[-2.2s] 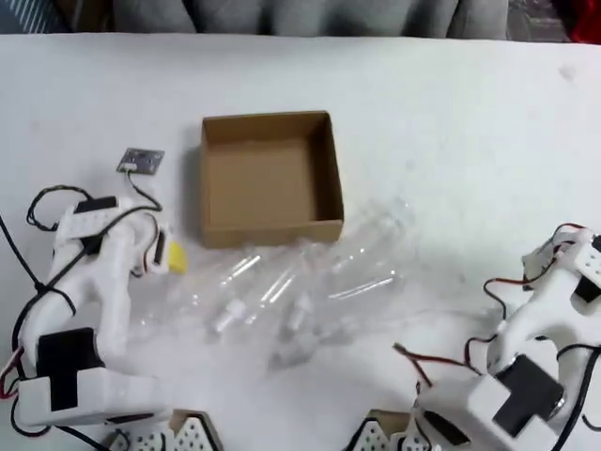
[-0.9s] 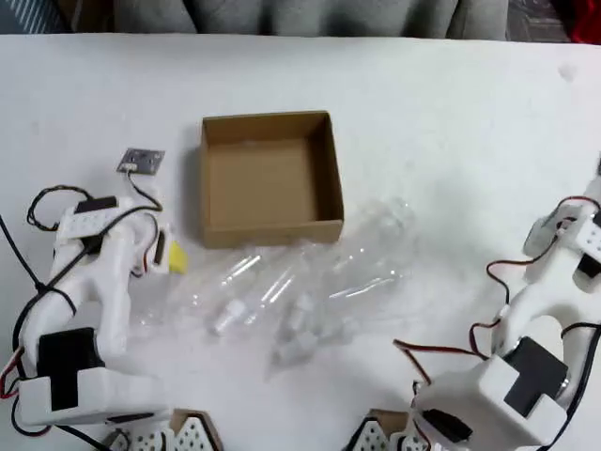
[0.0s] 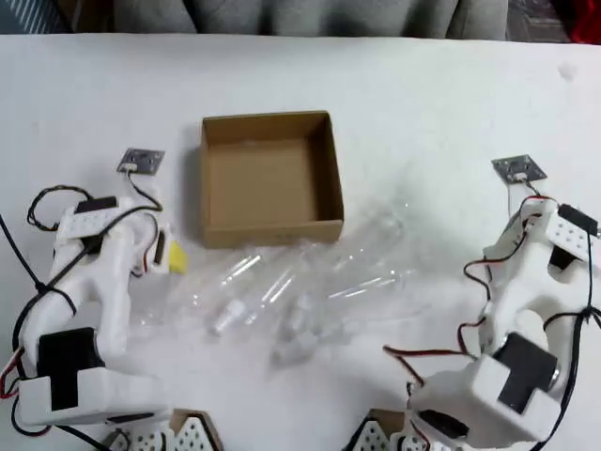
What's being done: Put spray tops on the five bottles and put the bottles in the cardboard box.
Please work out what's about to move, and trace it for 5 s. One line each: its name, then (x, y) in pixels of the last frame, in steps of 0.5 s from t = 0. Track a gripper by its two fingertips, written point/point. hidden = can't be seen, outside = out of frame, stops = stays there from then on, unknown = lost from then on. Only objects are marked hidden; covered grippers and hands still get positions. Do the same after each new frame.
clear plastic bottle: (154, 299) (154, 299) (154, 299) (153, 297) (151, 292) (150, 291) (150, 291) (146, 288) (133, 283) (143, 278) (151, 275)
left gripper: (126, 270)/(184, 272) (126, 270)/(184, 272) (126, 270)/(184, 272) (124, 266)/(190, 272) (118, 258)/(204, 270) (115, 253)/(193, 276) (118, 255)/(193, 276) (118, 255)/(179, 266) (119, 252)/(164, 251) (121, 239)/(167, 240) (120, 230)/(174, 234)
right gripper: (501, 288)/(522, 288) (497, 298)/(518, 292) (495, 300)/(515, 294) (492, 300)/(512, 295) (494, 302)/(512, 297) (494, 303)/(512, 297) (493, 303)/(511, 297) (491, 303)/(509, 297) (491, 303)/(509, 297) stops

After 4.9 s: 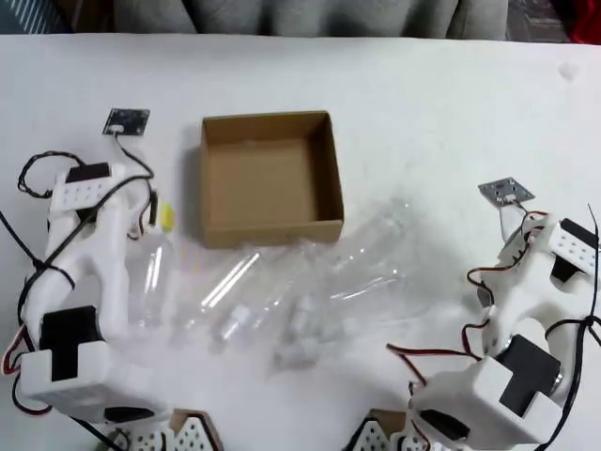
clear plastic bottle: (151, 274) (150, 279) (148, 284) (147, 284) (141, 283) (142, 261) (152, 219) (160, 209) (169, 199) (190, 204) (220, 220)
white spray top: hidden hidden hidden hidden hidden hidden hidden hidden (348, 122) (321, 93) (275, 45)
left gripper: (123, 228)/(170, 230) (108, 236)/(192, 250) (118, 255)/(192, 271) (123, 259)/(191, 279) (125, 256)/(181, 271) (123, 240)/(181, 251) (124, 203)/(190, 202) (132, 186)/(194, 185) (140, 169)/(198, 168) (166, 172)/(220, 178) (204, 188)/(254, 205)
right gripper: (486, 304)/(504, 299) (486, 304)/(504, 299) (486, 304)/(504, 299) (486, 304)/(504, 299) (486, 306)/(504, 300) (481, 308)/(499, 302) (461, 280)/(481, 274) (403, 217)/(431, 209) (345, 155)/(381, 144) (292, 98)/(337, 88) (241, 44)/(296, 37)

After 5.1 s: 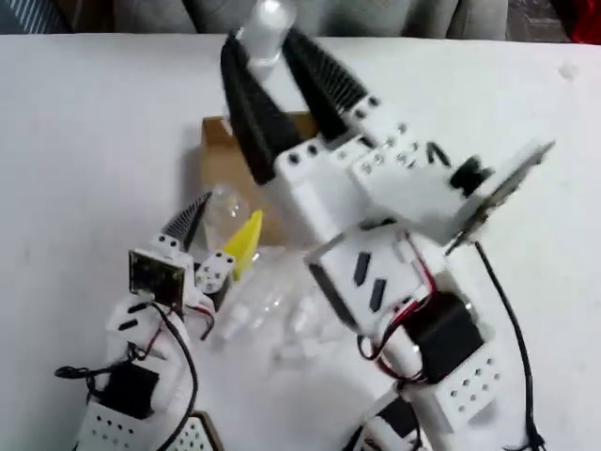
white spray top: (266, 36) (253, 65) (241, 95) (237, 105) (236, 120) (235, 145) (233, 160) (221, 174) (225, 185) (222, 184) (206, 178)
left gripper: (211, 192)/(261, 210) (212, 191)/(261, 211) (213, 191)/(262, 212) (214, 192)/(263, 213) (215, 193)/(263, 214) (215, 193)/(263, 214) (215, 193)/(263, 214) (214, 193)/(263, 213) (212, 193)/(262, 209) (208, 193)/(260, 205) (194, 189)/(250, 196)
right gripper: (231, 34)/(288, 27) (222, 63)/(274, 55) (214, 92)/(259, 82) (212, 102)/(255, 91) (212, 117)/(251, 107) (214, 143)/(247, 133) (214, 161)/(245, 150) (203, 177)/(233, 164) (219, 191)/(250, 172) (279, 194)/(295, 189) (271, 248)/(282, 243)

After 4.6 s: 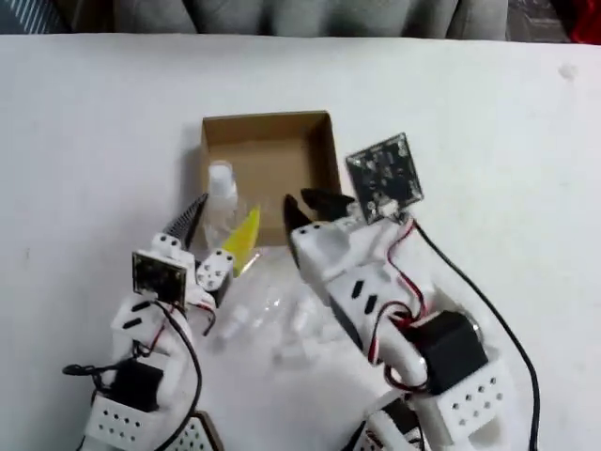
clear plastic bottle: (225, 225) (215, 221) (212, 221) (209, 222) (220, 227) (231, 229) (231, 203) (227, 167) (224, 136) stops
white spray top: (222, 184) (204, 177) (200, 175) (198, 172) (206, 180) (208, 201) (210, 178) (213, 137) (216, 101) (222, 101) (217, 97)
left gripper: (208, 193)/(259, 205) (192, 188)/(249, 195) (189, 190)/(245, 197) (187, 191)/(242, 200) (197, 196)/(254, 206) (203, 208)/(266, 211) (204, 184)/(264, 184) (203, 145)/(257, 147) (204, 111)/(252, 114) (208, 110)/(256, 114) (204, 104)/(250, 107)
right gripper: (287, 195)/(301, 191) (269, 256)/(279, 252) (248, 268)/(257, 259) (226, 276)/(235, 262) (213, 286)/(223, 269) (215, 287)/(227, 269) (237, 271)/(248, 257) (265, 249)/(274, 241) (289, 230)/(297, 227) stops

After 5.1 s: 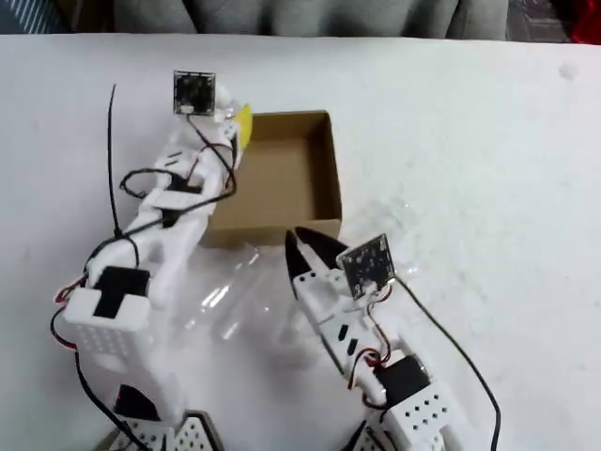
white spray top: (216, 95) (211, 90) (209, 87) (207, 86) (210, 96) (210, 101) stops
left gripper: (203, 102)/(249, 104) (197, 100)/(245, 100) (194, 99)/(243, 99) (191, 98)/(241, 98) (189, 99)/(256, 101) (187, 99)/(268, 103) (177, 103)/(260, 111) (136, 139)/(218, 143) (95, 174)/(176, 176) (60, 207)/(135, 206) (52, 230)/(100, 224)
right gripper: (289, 230)/(297, 227) (289, 230)/(297, 227) (289, 230)/(297, 227) (289, 230)/(297, 227) (289, 230)/(297, 227) (289, 230)/(297, 227) (289, 230)/(297, 227) (289, 230)/(297, 227) (289, 230)/(297, 227) (289, 235)/(297, 231) (288, 261)/(300, 252)

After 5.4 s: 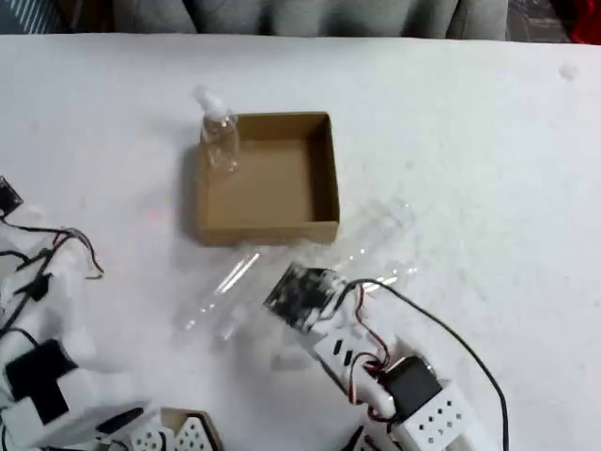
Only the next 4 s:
right gripper: (287, 281)/(301, 268) (256, 306)/(251, 279) (242, 313)/(213, 270) (244, 307)/(212, 275) (243, 299)/(214, 270) (296, 287)/(276, 253) (396, 301)/(409, 280) (485, 321)/(529, 315) (479, 317)/(522, 310)

